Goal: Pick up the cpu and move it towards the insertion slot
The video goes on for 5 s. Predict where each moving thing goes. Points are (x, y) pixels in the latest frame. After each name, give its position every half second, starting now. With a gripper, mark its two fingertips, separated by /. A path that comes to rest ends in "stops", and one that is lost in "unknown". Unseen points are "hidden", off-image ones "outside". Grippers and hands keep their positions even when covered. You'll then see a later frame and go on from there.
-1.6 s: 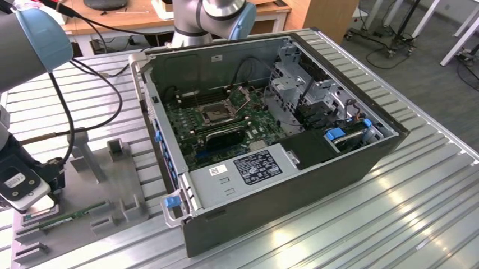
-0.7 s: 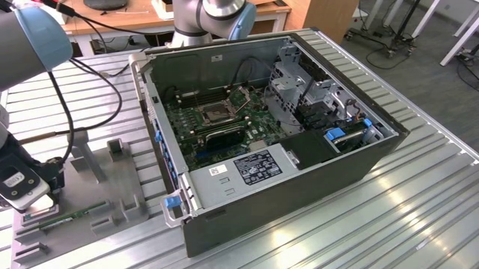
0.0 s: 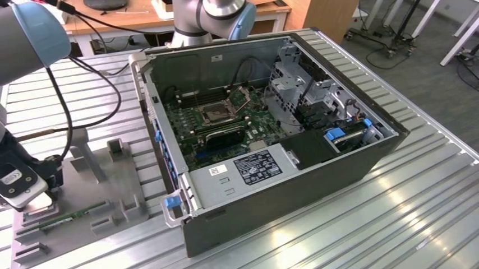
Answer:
silver square CPU chip: (37, 203) (35, 201) (33, 199) (31, 197) (29, 195) (28, 194) (27, 192) (24, 190) stops
gripper: (89, 226)/(64, 235) (88, 224)/(62, 234) (87, 223)/(61, 232) (86, 222)/(60, 231) (85, 220)/(58, 230) (84, 219)/(57, 229) (83, 218)/(56, 228) stops

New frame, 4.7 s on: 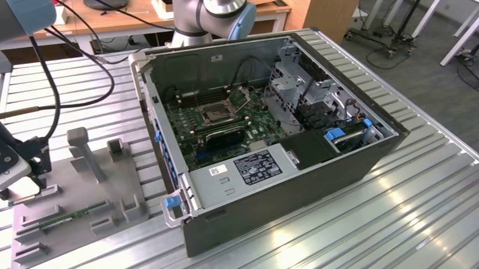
silver square CPU chip: (23, 189) (22, 188) (22, 187) (21, 187) (21, 186) (20, 186) (20, 185) (19, 184) stops

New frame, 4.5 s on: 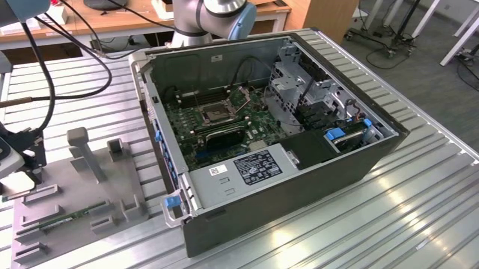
silver square CPU chip: (17, 183) (16, 182) (15, 181) (14, 180) (13, 179) (12, 178) (11, 177) stops

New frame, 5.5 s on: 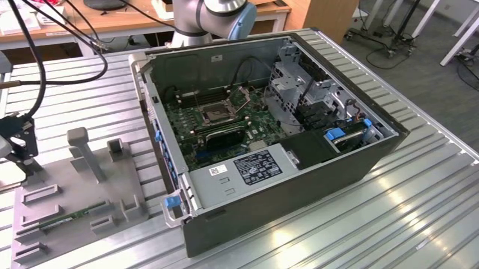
silver square CPU chip: (7, 173) (7, 173) (7, 173) (7, 173) (5, 170) (3, 168) (2, 167) (2, 166) stops
gripper: (74, 205)/(44, 215) (74, 205)/(44, 215) (74, 205)/(44, 215) (73, 204)/(43, 214) (72, 203)/(42, 213) (71, 201)/(40, 211) (71, 201)/(40, 211) (71, 201)/(40, 211) (71, 201)/(40, 211) (70, 200)/(38, 209) (68, 197)/(36, 207)

